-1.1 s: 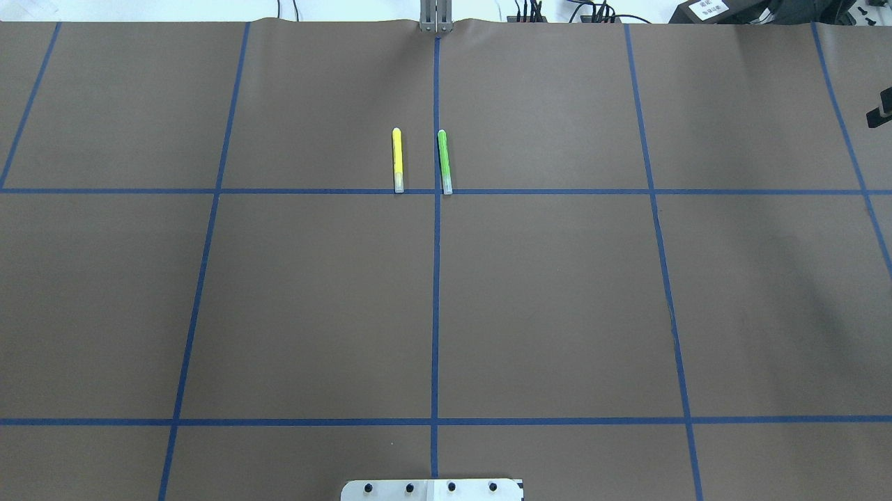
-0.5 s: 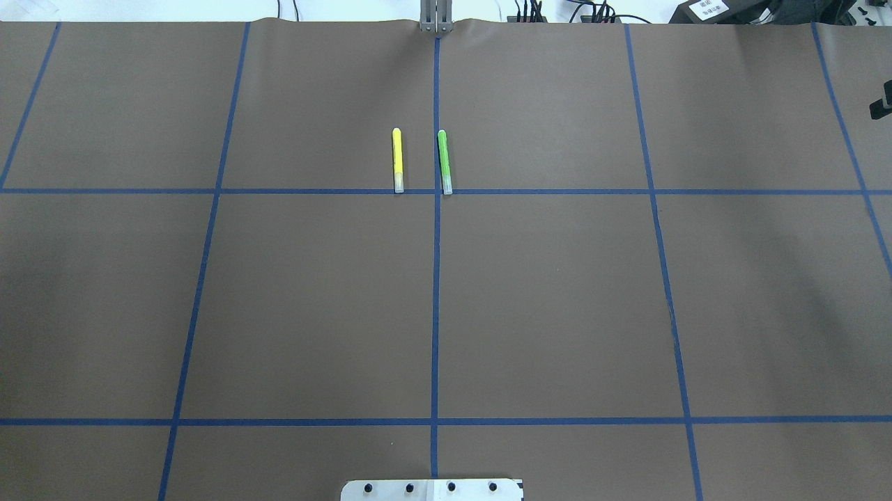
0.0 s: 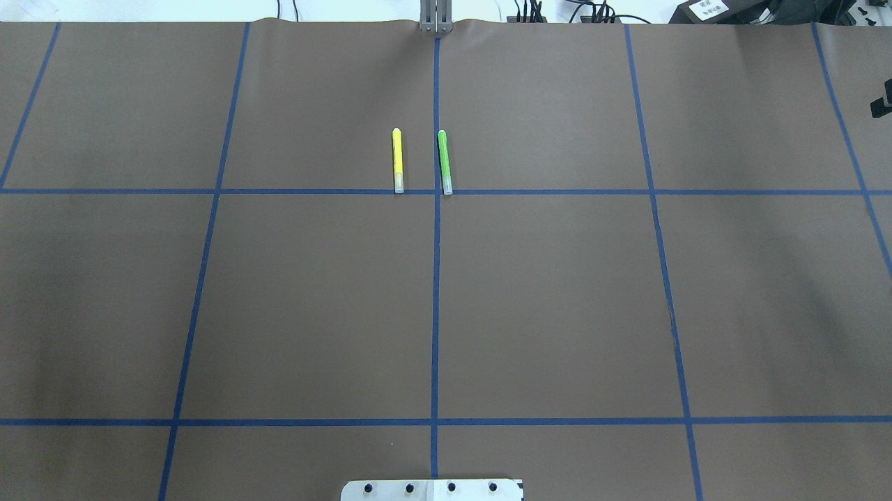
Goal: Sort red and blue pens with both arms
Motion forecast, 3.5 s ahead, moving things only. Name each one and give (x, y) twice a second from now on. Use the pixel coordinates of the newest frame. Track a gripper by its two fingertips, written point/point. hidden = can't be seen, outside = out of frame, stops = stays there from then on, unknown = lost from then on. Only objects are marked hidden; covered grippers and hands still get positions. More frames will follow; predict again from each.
robot's right gripper: (874, 112)/outside (868, 113)/outside (868, 133)/outside (879, 145)/outside (882, 149)/outside (889, 154)/outside stops

